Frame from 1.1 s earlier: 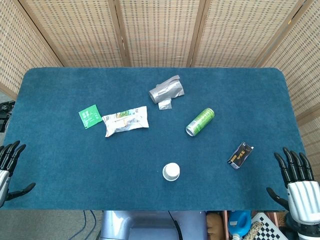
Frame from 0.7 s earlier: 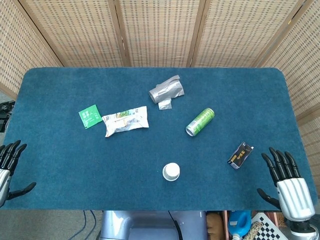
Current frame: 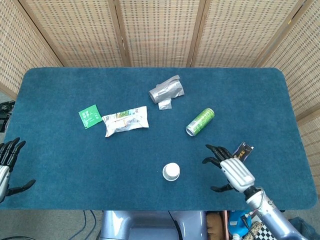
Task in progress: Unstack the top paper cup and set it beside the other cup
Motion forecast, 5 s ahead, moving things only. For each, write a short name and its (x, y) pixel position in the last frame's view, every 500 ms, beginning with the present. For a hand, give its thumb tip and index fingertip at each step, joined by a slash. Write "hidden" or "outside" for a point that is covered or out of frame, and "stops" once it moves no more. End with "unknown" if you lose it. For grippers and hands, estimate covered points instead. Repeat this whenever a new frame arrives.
white paper cup: (171, 172) (171, 172) (171, 172) (171, 172) (171, 172) (170, 172) (168, 173) (166, 170) (173, 167) (190, 169) (193, 171)
right robot hand: (211, 188)/(202, 163) (193, 181)/(186, 157) (178, 180)/(173, 157) (174, 178)/(169, 157) (173, 178)/(168, 159) (171, 178)/(168, 163) (169, 180)/(166, 164) (168, 179)/(165, 162) (175, 176)/(173, 158) (192, 176)/(190, 160) (196, 178)/(192, 158)

